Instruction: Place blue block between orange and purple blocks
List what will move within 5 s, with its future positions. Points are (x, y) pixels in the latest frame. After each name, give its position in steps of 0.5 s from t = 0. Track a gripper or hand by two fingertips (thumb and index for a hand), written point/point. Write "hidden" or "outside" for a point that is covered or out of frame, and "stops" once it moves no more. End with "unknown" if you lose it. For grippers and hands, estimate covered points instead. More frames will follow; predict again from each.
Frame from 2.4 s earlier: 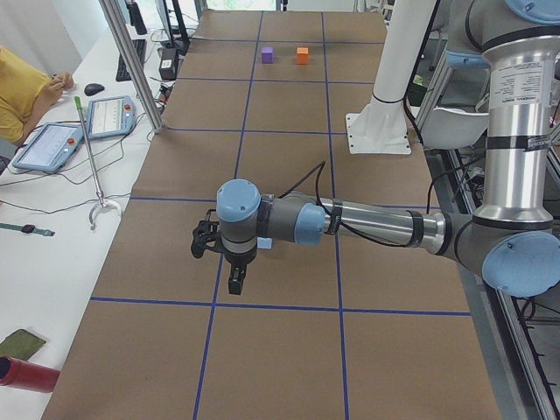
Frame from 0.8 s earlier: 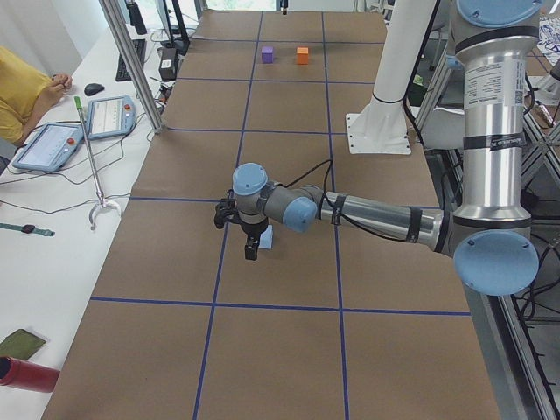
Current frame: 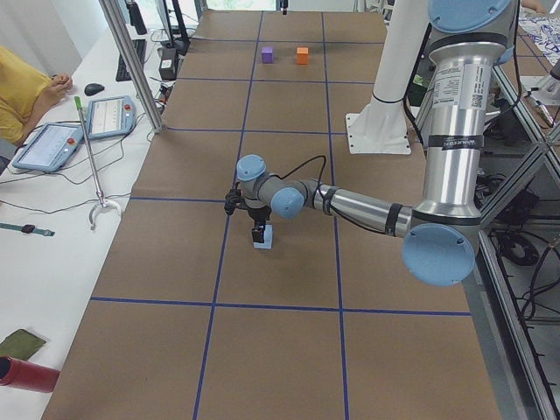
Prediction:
light blue block: (263, 237) (263, 237) (263, 236) (262, 218) (262, 147) (273, 127) (284, 108) (289, 100) (287, 101) stops
robot's left gripper: (262, 242)/(267, 221) (263, 245)/(267, 224) (263, 247)/(267, 226) (260, 225)/(263, 211) (263, 154)/(264, 142) (285, 109)/(285, 100) (290, 104)/(290, 97) (288, 104)/(289, 96) stops

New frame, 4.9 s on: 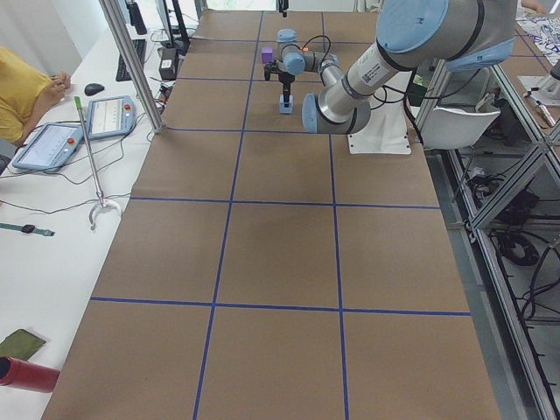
light blue block: (285, 104) hidden hidden hidden hidden hidden hidden hidden hidden hidden (283, 48)
robot's left gripper: (287, 107)/(287, 96) (279, 101)/(279, 89) (271, 121)/(272, 106) (268, 141)/(269, 124) stops
robot's right gripper: (285, 18)/(281, 13) (273, 25)/(271, 20) (268, 54)/(270, 48) (281, 90)/(283, 81) (286, 103)/(289, 93) (288, 106)/(290, 95) (285, 110)/(287, 99) (282, 114)/(284, 107) (273, 89)/(276, 84) (276, 60)/(278, 55) (282, 54)/(284, 49)

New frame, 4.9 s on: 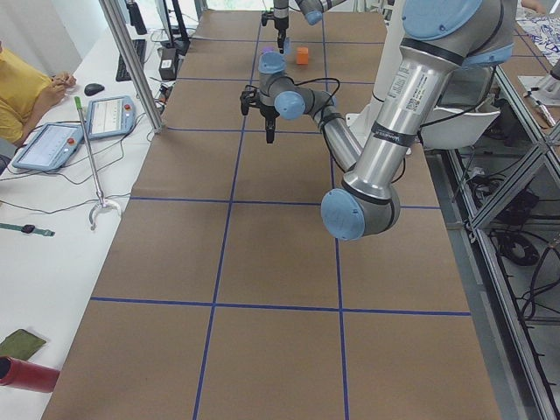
human hand on the left: (61, 83)/(67, 87) (62, 82)/(68, 86) (62, 82)/(68, 85) (62, 82)/(68, 86) (62, 83)/(68, 87) (61, 84)/(67, 88) (61, 83)/(67, 86) (61, 81)/(67, 86) (60, 80)/(66, 86) (60, 81)/(66, 85) (30, 62)/(34, 59)
robot's left gripper: (270, 143)/(270, 125) (270, 143)/(270, 125) (270, 142)/(270, 125) (270, 143)/(270, 125) (270, 143)/(270, 125) (270, 143)/(270, 125) (269, 142)/(269, 124) (261, 146)/(262, 128) (241, 188)/(247, 170) (222, 250)/(234, 227) (221, 282)/(231, 253)
robot's right gripper: (282, 54)/(284, 48) (282, 58)/(283, 52) (282, 59)/(283, 54) (283, 62)/(283, 56) (282, 63)/(283, 55) (282, 59)/(283, 51) (280, 29)/(283, 25) (279, 9)/(283, 7) (285, 9)/(286, 5) outside outside

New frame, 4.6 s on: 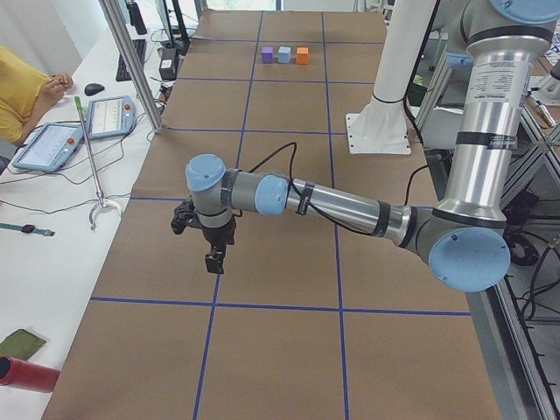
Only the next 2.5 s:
human hand on the left: (58, 81)/(64, 85) (18, 54)/(21, 48) (9, 47)/(12, 40) (5, 43)/(7, 36) (1, 40)/(3, 32) (7, 53)/(10, 45)
robot's left gripper: (220, 267)/(231, 241) (220, 283)/(231, 253) (223, 287)/(234, 257) (238, 287)/(247, 257) stops
robot's right gripper: outside outside (273, 6)/outside (273, 11)/(271, 5) stops

